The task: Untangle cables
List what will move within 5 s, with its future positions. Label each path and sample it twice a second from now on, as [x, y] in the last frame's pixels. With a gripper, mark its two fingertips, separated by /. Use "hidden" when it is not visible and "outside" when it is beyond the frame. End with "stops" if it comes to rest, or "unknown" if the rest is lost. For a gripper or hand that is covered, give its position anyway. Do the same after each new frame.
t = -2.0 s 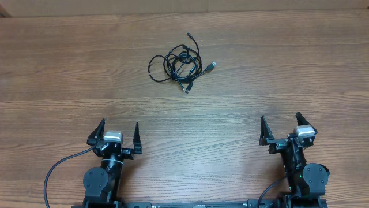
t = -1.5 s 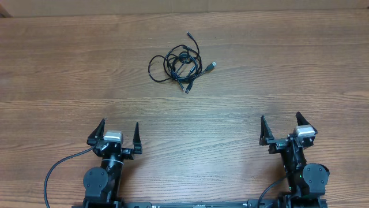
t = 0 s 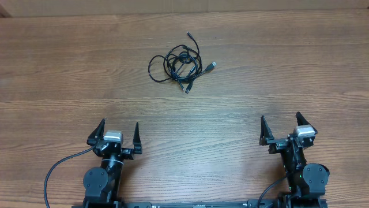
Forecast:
robot's left gripper: [105, 121]/[136, 123] [105, 121]/[136, 123] [105, 121]/[136, 123] [105, 121]/[136, 123] [105, 121]/[136, 123] [105, 121]/[136, 123] [105, 121]/[136, 123] [105, 121]/[136, 123] [105, 121]/[136, 123] [105, 121]/[136, 123] [95, 115]/[130, 117]

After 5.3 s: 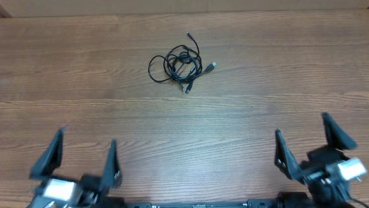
robot's left gripper: [64, 127]/[112, 135] [80, 87]/[126, 104] [141, 85]/[159, 87] [159, 86]/[159, 86] [154, 76]/[164, 75] [159, 71]/[168, 70] [159, 70]/[169, 69] [158, 70]/[171, 68] [163, 63]/[174, 62] [173, 79]/[173, 79] [170, 74]/[170, 74]
robot's right gripper: [280, 130]/[322, 113] [281, 103]/[321, 87] [249, 83]/[274, 78] [236, 91]/[255, 97] [235, 90]/[254, 98] [239, 90]/[259, 98] stops

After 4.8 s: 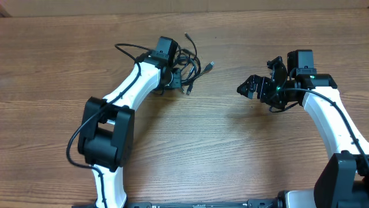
tangled black USB cables: [182, 68] [176, 77] stops
robot's left gripper: [171, 84]/[171, 83] [166, 73]/[177, 72] [164, 85]/[171, 84] [163, 84]/[167, 84] [165, 87]/[167, 87] [165, 85]/[166, 85] [163, 87]/[167, 87] [162, 85]/[167, 85] [163, 86]/[164, 86] stops

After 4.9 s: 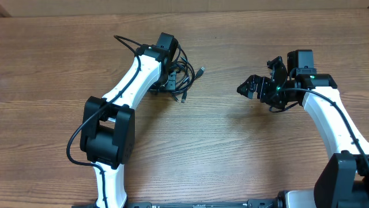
tangled black USB cables: [176, 77] [177, 77] [176, 77] [164, 102] [164, 104] [163, 104] [163, 104] [163, 104] [164, 104] [164, 102] [163, 97]
robot's left gripper: [161, 89]/[162, 89] [161, 84]/[163, 84] [162, 88]/[163, 88] [156, 114]/[157, 114] [162, 99]/[176, 99] [154, 88]/[154, 88] [156, 101]/[156, 101] [162, 101]/[162, 101] [164, 101]/[164, 101] [164, 100]/[164, 100] [145, 103]/[145, 103]
robot's right gripper: [239, 90]/[259, 98] [239, 90]/[259, 98] [239, 90]/[259, 98] [239, 90]/[259, 98] [239, 90]/[259, 98] [233, 84]/[250, 90] [196, 101]/[202, 101] [170, 114]/[178, 114] [165, 116]/[170, 116] [175, 105]/[175, 105] [200, 83]/[200, 83]

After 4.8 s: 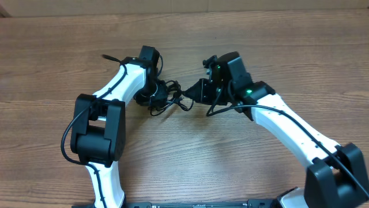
tangled black USB cables: [165, 98] [159, 96] [164, 96] [168, 98] [178, 98] [176, 99] stops
robot's left gripper: [156, 103]/[156, 103] [134, 103]/[134, 103] [135, 103]/[135, 103] [135, 102]/[136, 102] [159, 97]/[159, 97] [149, 93]/[163, 90] [148, 90]/[161, 89] [153, 91]/[157, 91] [150, 93]/[158, 93] stops
robot's right gripper: [188, 93]/[188, 93] [217, 82]/[217, 82] [243, 90]/[243, 90] [267, 86]/[267, 86] [242, 85]/[257, 90] [221, 89]/[236, 92] [193, 99]/[205, 103] [182, 102]/[195, 105] [185, 98]/[196, 100] [170, 86]/[179, 87] [164, 97]/[173, 98]

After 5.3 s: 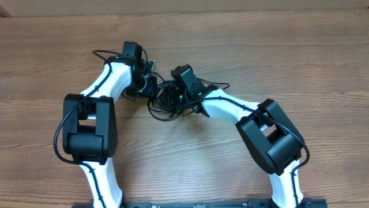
tangled black USB cables: [174, 98] [175, 95] [177, 91] [182, 90] [188, 89] [191, 88] [192, 88] [192, 88] [193, 90] stops
robot's left gripper: [152, 94]/[154, 94] [152, 94]/[154, 94] [151, 94]/[154, 94] [151, 94]/[154, 94] [151, 94]/[154, 94] [150, 93]/[153, 94] [149, 93]/[152, 93] [149, 93]/[151, 93] [149, 93]/[151, 93] [148, 92]/[151, 93] [145, 96]/[157, 96]
robot's right gripper: [160, 99]/[170, 100] [166, 95]/[166, 95] [194, 84]/[194, 84] [229, 91]/[229, 91] [244, 91]/[244, 91] [253, 93]/[253, 93] [267, 91]/[267, 91] [267, 91]/[268, 91] [274, 91]/[275, 92] [249, 85]/[266, 90] [222, 80]/[237, 84]

